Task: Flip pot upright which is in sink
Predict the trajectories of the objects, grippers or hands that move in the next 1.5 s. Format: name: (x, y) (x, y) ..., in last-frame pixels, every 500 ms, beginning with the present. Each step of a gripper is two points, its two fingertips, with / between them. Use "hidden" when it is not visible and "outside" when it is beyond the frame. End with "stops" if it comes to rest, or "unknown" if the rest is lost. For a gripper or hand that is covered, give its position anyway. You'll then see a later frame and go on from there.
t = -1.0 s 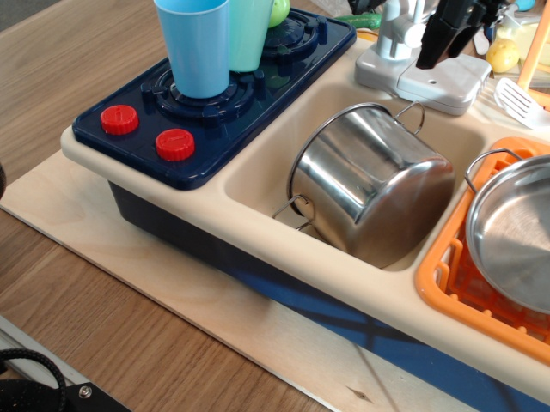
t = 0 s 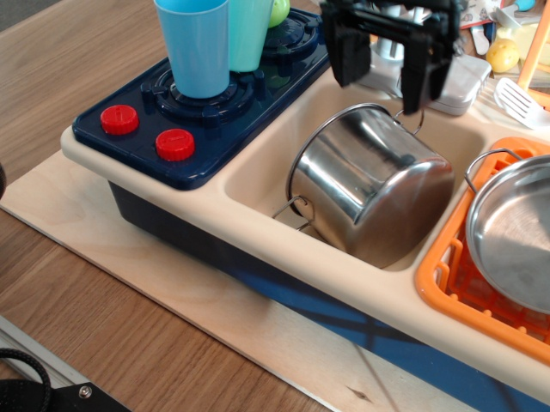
stainless steel pot: (368, 185) (370, 188) (379, 185) (358, 178)
black robot gripper: (348, 84)/(415, 111) (352, 124)/(424, 141) (379, 142)/(452, 161) (410, 161)/(435, 169)

